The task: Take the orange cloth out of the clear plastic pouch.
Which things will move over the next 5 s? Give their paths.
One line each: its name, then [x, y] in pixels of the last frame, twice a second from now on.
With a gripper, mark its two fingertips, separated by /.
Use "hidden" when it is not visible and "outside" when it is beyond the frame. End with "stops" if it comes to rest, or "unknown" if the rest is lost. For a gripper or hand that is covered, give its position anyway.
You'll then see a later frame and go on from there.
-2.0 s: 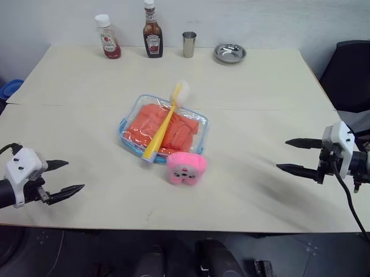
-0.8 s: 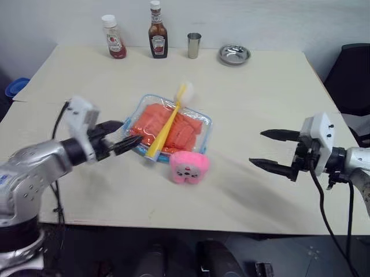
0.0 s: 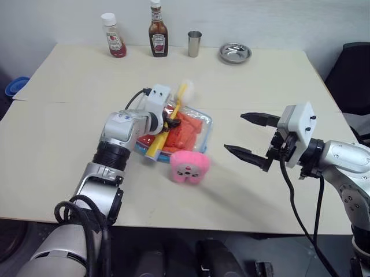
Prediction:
yellow sponge brush: [169, 122] [155, 110] [48, 136] [31, 151] hidden [32, 151] stops
clear plastic pouch with blue trim: [168, 129] [168, 129] [168, 129] [164, 127] [164, 127] [164, 127] [163, 130] [163, 134] stops
orange cloth: [165, 129] [165, 129] [165, 129] [161, 127] [161, 127] [161, 127] [161, 130] [160, 134] stops
pink plush toy: [189, 167] [189, 167] [189, 167] [186, 167] [186, 167] [186, 167] [188, 167] [189, 167] [191, 167] [179, 171] [175, 171]
left gripper: [173, 119]/[180, 122] [161, 109]/[163, 113] [58, 134]/[61, 144] [25, 130]/[50, 133] [131, 129]/[134, 153] [134, 126]/[131, 148] [133, 138]/[133, 154] [133, 150]/[135, 159] [131, 157]/[136, 164] [142, 147]/[147, 165] [175, 155]/[175, 174]
right gripper: [240, 116]/[224, 145] [230, 114]/[216, 144] [213, 125]/[205, 158] [213, 130]/[206, 161] [221, 129]/[212, 159] [227, 134]/[215, 164] [224, 143]/[213, 172] [221, 152]/[211, 180] [213, 162]/[205, 188] [191, 173]/[190, 177] [182, 173]/[181, 179]

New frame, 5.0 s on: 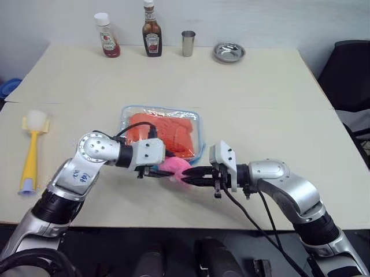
clear plastic pouch with blue trim: [162, 136] [162, 136] [162, 136] [161, 135] [164, 138] [170, 144] [171, 144] [176, 143] [179, 141] [188, 137] [193, 134]
orange cloth: [160, 136] [160, 136] [160, 136] [160, 136] [163, 139] [168, 145] [169, 145] [173, 144] [176, 141] [186, 138] [191, 136]
pink plush toy: [175, 171] [176, 174] [176, 175] [162, 173] [120, 169] [90, 168] [97, 175] [101, 179] [102, 179] [120, 173] [131, 170]
left gripper: [175, 155]/[175, 174] [171, 163]/[171, 175] [169, 167]/[168, 175] [152, 167]/[152, 175] [107, 165]/[110, 172] [78, 163]/[85, 175] [102, 159]/[109, 179] [132, 150]/[133, 168] [149, 154]/[149, 159] [165, 149]/[166, 153] [174, 148]/[176, 151]
right gripper: [182, 173]/[181, 179] [197, 152]/[195, 168] [198, 149]/[197, 160] [195, 153]/[196, 155] [199, 156]/[200, 158] [209, 159]/[211, 170] [216, 156]/[217, 181] [220, 157]/[220, 184] [221, 158]/[219, 184] [208, 159]/[206, 175] [194, 153]/[193, 161]

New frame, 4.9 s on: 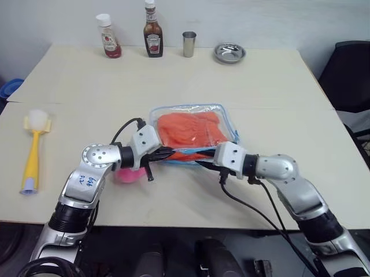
clear plastic pouch with blue trim: [193, 134] [192, 134] [192, 133] [191, 133] [190, 133] [190, 132] [192, 133] [206, 133] [219, 129] [214, 128] [204, 128]
orange cloth: [191, 136] [190, 135] [188, 134] [187, 134] [186, 134] [185, 133] [189, 136] [195, 167] [197, 174] [218, 167] [243, 159]
pink plush toy: [131, 170] [130, 170] [130, 170] [131, 170] [131, 170] [131, 170] [133, 169] [136, 164] [154, 151] [159, 146] [160, 144]
left gripper: [174, 149]/[176, 152] [174, 146]/[175, 149] [175, 145]/[176, 148] [176, 146]/[178, 149] [176, 144]/[178, 147] [175, 142]/[177, 145] [175, 140]/[176, 143] [172, 131]/[174, 134] [193, 126]/[195, 129] [187, 133]/[189, 137] [172, 143]/[173, 147]
right gripper: [195, 152]/[195, 161] [189, 154]/[188, 162] [186, 147]/[184, 160] [188, 144]/[187, 157] [188, 144]/[187, 153] [188, 143]/[188, 149] [191, 150]/[192, 153] [205, 185]/[207, 187] [208, 191]/[211, 194] [227, 183]/[229, 186] [252, 172]/[253, 176]

